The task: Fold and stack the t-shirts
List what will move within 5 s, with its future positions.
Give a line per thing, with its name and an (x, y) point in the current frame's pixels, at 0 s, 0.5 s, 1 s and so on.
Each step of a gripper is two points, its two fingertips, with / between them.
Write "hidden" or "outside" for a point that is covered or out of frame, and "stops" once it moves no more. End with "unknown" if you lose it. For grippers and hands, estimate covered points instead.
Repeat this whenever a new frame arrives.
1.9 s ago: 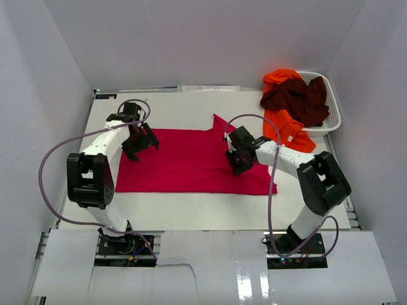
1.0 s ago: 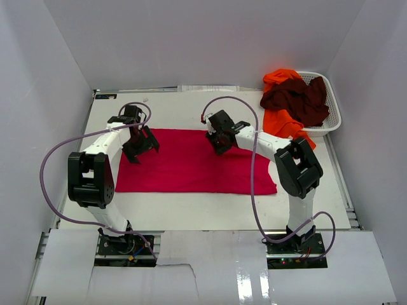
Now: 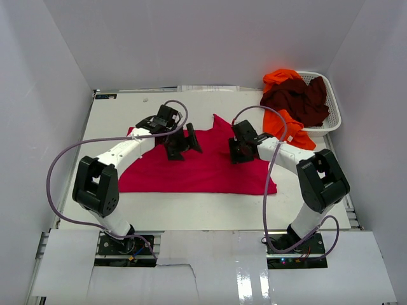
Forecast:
robot's left gripper: (184, 159)/(201, 151) (188, 165)/(205, 158) (187, 168)/(203, 160) (176, 145)/(192, 136) (184, 143)/(200, 136) (183, 142)/(198, 135) (181, 145)/(197, 138) (180, 149)/(196, 142) (179, 150)/(195, 143) (179, 151)/(195, 144) (176, 155)/(193, 148)
robot's right gripper: (233, 162)/(241, 160) (232, 159)/(240, 158) (229, 148)/(237, 147) (224, 110)/(234, 109) (226, 116)/(234, 116) (226, 125)/(227, 125) (225, 128)/(225, 128) (210, 149)/(212, 148) (211, 154)/(222, 151) (223, 137)/(232, 135) (222, 133)/(231, 132)

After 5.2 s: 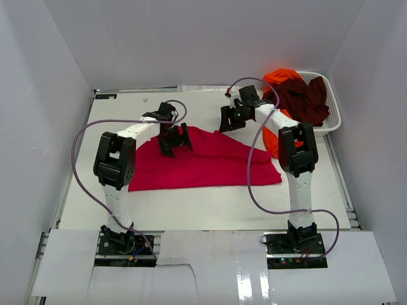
robot's left gripper: (176, 156)/(192, 150) (175, 158)/(191, 152) (174, 160)/(190, 153) (173, 160)/(190, 154) (172, 161)/(189, 155) (172, 162)/(189, 156) (170, 167)/(187, 162) (169, 168)/(186, 163) (167, 171)/(184, 167) (166, 174)/(184, 170) (167, 175)/(184, 171)
robot's right gripper: (220, 131)/(228, 130) (218, 132)/(222, 131) (218, 136)/(223, 135) (221, 136)/(221, 136) (231, 110)/(231, 110) (234, 110)/(234, 110) (231, 109)/(236, 109) (228, 117)/(231, 117) (230, 117)/(230, 117) (240, 105)/(241, 105) (234, 90)/(240, 90)

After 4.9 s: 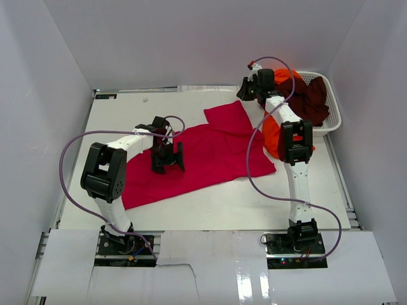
crimson red t-shirt: (196, 158) (196, 158) (196, 158) (196, 158) (197, 160) (199, 164) (201, 168) stops
robot's left gripper: (167, 174)/(184, 171) (168, 150)/(186, 146) (165, 155)/(183, 150) (159, 166)/(178, 162) (157, 166)/(176, 163) (148, 164)/(167, 161) (147, 161)/(166, 159) stops
robot's right gripper: (238, 94)/(238, 94) (234, 110)/(244, 109) (239, 148)/(252, 146) (247, 161)/(261, 160) (247, 168)/(261, 166) (248, 188)/(264, 187) (254, 191)/(271, 189) (246, 179)/(256, 176) (239, 183)/(248, 179) (236, 178)/(243, 175) (240, 176)/(241, 175)

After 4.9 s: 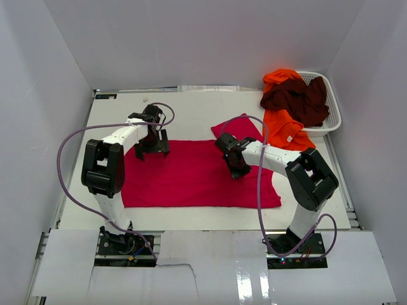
robot's left gripper: (145, 160)/(164, 157) (145, 160)/(164, 157) (145, 162)/(164, 159) (140, 160)/(159, 155) (125, 145)/(142, 135) (120, 144)/(136, 133) (122, 142)/(137, 132) (126, 145)/(139, 136) (127, 145)/(138, 137) (123, 146)/(130, 140) (122, 146)/(131, 137)
robot's right gripper: (238, 177)/(242, 175) (241, 166)/(241, 166) (248, 148)/(256, 145) (243, 117)/(254, 115) (250, 120)/(257, 120) (243, 115)/(250, 115) (243, 115)/(245, 115) stops

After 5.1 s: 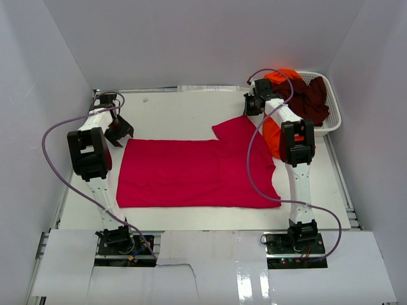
robot's left gripper: (122, 146)/(132, 137) (126, 142)/(132, 136) (129, 141)/(133, 138) (131, 140)/(131, 140) (132, 140)/(132, 140) (129, 147)/(129, 147) (124, 141)/(124, 141) (125, 149)/(125, 149) (122, 143)/(122, 143) (120, 148)/(120, 148) (120, 149)/(120, 149)
robot's right gripper: (244, 115)/(244, 115) (244, 115)/(244, 115) (244, 115)/(244, 115) (244, 114)/(244, 114) (247, 107)/(247, 107) (252, 112)/(252, 112) (255, 115)/(255, 115) (256, 118)/(256, 118) (262, 123)/(262, 123) (268, 127)/(268, 127) (272, 136)/(272, 136)

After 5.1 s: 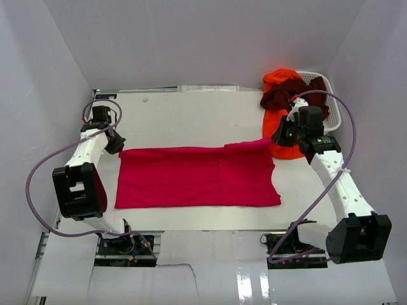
crimson red t-shirt: (198, 176) (198, 180) (198, 181) (198, 182) (198, 184) stops
robot's left gripper: (120, 150)/(120, 150) (121, 153)/(121, 153) (122, 157)/(122, 157) (119, 158)/(119, 158) (119, 161)/(119, 161) (123, 167)/(123, 167) (123, 174)/(123, 174) (113, 184)/(127, 170) (119, 162)/(133, 149) (127, 169)/(140, 158) (129, 173)/(141, 162)
robot's right gripper: (273, 137)/(273, 137) (277, 146)/(277, 146) (279, 156)/(279, 156) (281, 160)/(281, 160) (280, 169)/(280, 169) (277, 183)/(277, 183) (278, 190)/(278, 190) (273, 194)/(285, 197) (266, 177)/(277, 180) (263, 168)/(274, 171) (261, 170)/(268, 171)

